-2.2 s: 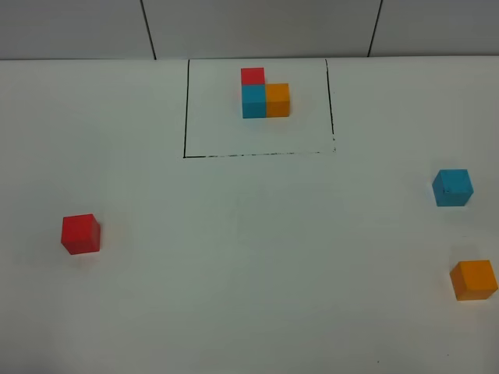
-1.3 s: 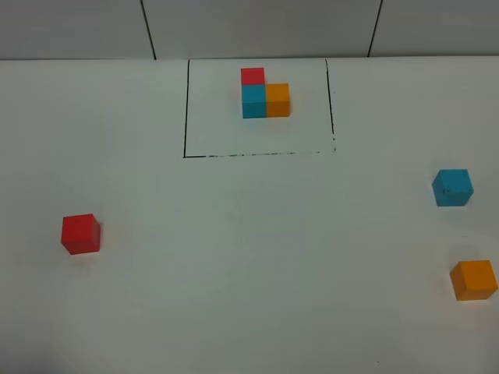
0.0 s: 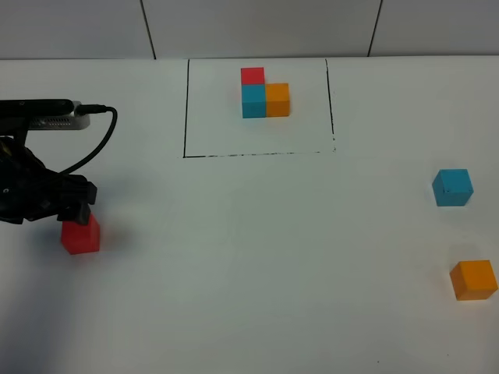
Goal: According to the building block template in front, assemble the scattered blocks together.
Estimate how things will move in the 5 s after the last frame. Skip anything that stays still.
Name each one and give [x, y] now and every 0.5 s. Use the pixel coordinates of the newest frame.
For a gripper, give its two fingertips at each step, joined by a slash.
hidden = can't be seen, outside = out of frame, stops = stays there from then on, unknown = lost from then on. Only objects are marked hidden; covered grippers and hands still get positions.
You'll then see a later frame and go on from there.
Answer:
red cube: [81, 234] [81, 234] [81, 234] [88, 221] [104, 193] [120, 165] [181, 143] [241, 156] [262, 175] stops
left gripper: [81, 222]/[17, 222] [86, 228]/[21, 231] [100, 235]/[38, 238] [112, 231]/[56, 232] [127, 205]/[80, 201] [141, 180]/[103, 170] [185, 163]/[171, 142] [233, 178]/[235, 150] [254, 197]/[257, 168] [257, 200]/[260, 171] [259, 201]/[261, 167]

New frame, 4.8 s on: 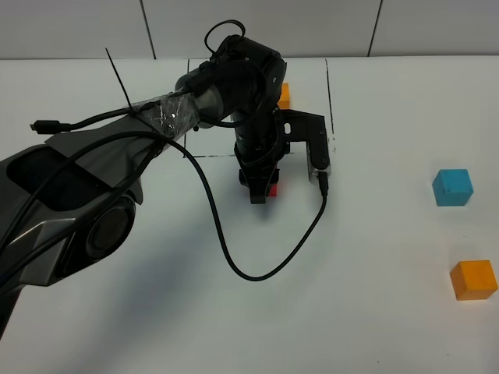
left gripper: [258, 200]/[260, 171] [240, 176]/[237, 145] [202, 129]/[188, 107] [104, 122]/[85, 103] outside outside outside outside outside outside outside

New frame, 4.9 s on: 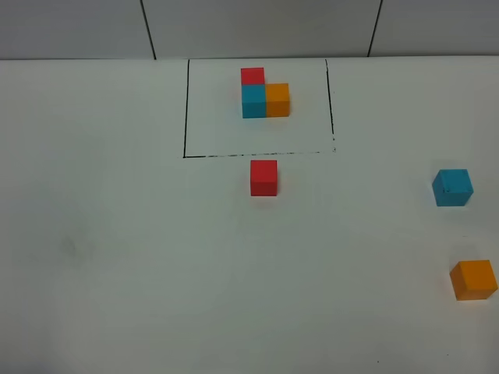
blue cube: [452, 188] [452, 188] [452, 188] [452, 188] [452, 188] [452, 188] [452, 188] [446, 188] [426, 189] [405, 190] [333, 204]
right gripper: outside outside outside outside outside outside [429, 187]/[497, 185] [422, 194]/[482, 193] [407, 199]/[457, 196] [393, 203]/[431, 199] [320, 217]/[354, 216]

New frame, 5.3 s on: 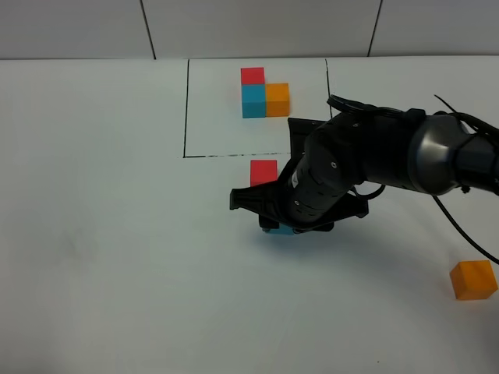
blue cube: [281, 215] [267, 213] [267, 212] [266, 210] [266, 209] [266, 208] [267, 207] [267, 206] stops
right gripper: [266, 227]/[300, 229] [251, 224]/[285, 225] [251, 224]/[284, 225] [251, 225]/[282, 224] [250, 225]/[281, 223] [251, 224]/[281, 222] [252, 223]/[281, 221] stops

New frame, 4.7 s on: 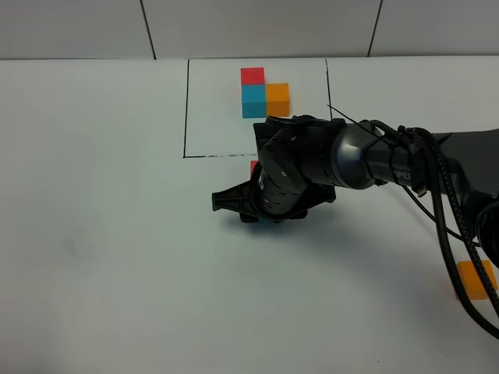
right gripper: [251, 220]/[281, 219] [251, 220]/[281, 219] [250, 219]/[280, 218] [241, 218]/[291, 215] [234, 216]/[308, 210] [261, 204]/[343, 194] [386, 240]/[461, 235] [435, 273]/[497, 270] [444, 282]/[497, 278] [444, 290]/[497, 286] [445, 294]/[497, 289]

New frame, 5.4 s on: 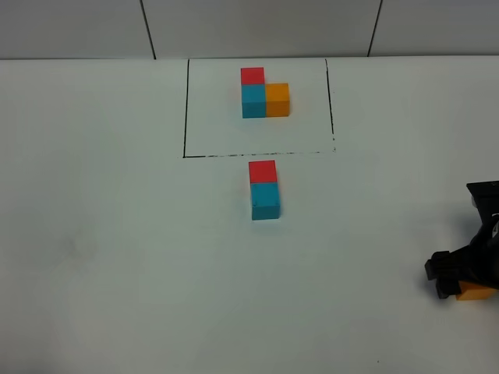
orange cube: [473, 280] [488, 272] [424, 220] [357, 195] [324, 198] [304, 199] [295, 200] [290, 200] [287, 200] stops
right gripper: [447, 295]/[497, 290] [467, 292]/[497, 278] [427, 247]/[432, 220] [375, 221]/[368, 190] [344, 224]/[336, 193] [325, 227]/[318, 196] [315, 228]/[308, 196] [311, 228]/[304, 196] [306, 228]/[301, 196] [303, 228]/[299, 194] [300, 228]/[298, 192]

